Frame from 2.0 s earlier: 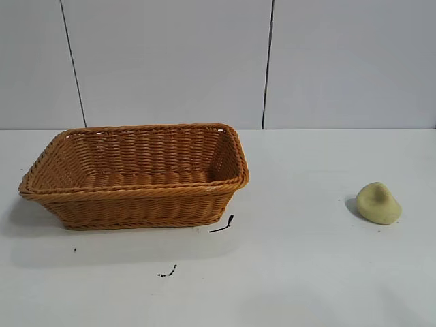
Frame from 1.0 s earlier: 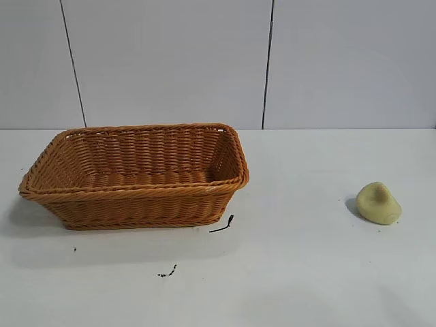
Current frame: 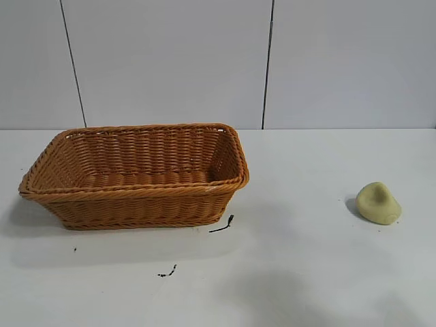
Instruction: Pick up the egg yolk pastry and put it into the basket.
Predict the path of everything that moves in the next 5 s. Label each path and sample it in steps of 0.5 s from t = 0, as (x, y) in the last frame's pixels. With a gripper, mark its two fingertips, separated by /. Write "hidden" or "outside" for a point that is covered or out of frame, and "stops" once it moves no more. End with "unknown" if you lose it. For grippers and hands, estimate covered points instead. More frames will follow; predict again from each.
pale yellow egg yolk pastry: (378, 204) (378, 204) (378, 204) (378, 204) (378, 204) (379, 204) (380, 204) (383, 157) (348, 94) (288, 104) (225, 141)
robot's right gripper: outside (429, 143)/outside (373, 165)/(415, 160) (379, 181)/(421, 177) (364, 207)/(404, 205) (365, 206)/(400, 204) (383, 208)/(390, 207) (382, 139)/(389, 139) (323, 76)/(330, 75) (215, 76)/(221, 75) (174, 163)/(180, 161)

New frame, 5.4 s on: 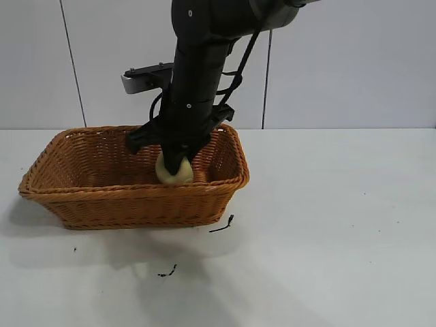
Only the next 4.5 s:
pale yellow egg yolk pastry: (174, 170) (172, 181) stops
robot's right gripper: (171, 172)/(182, 168) (168, 118)/(201, 106) (278, 95)/(311, 89) (350, 89)/(386, 87) (378, 61)/(418, 59) outside outside stops

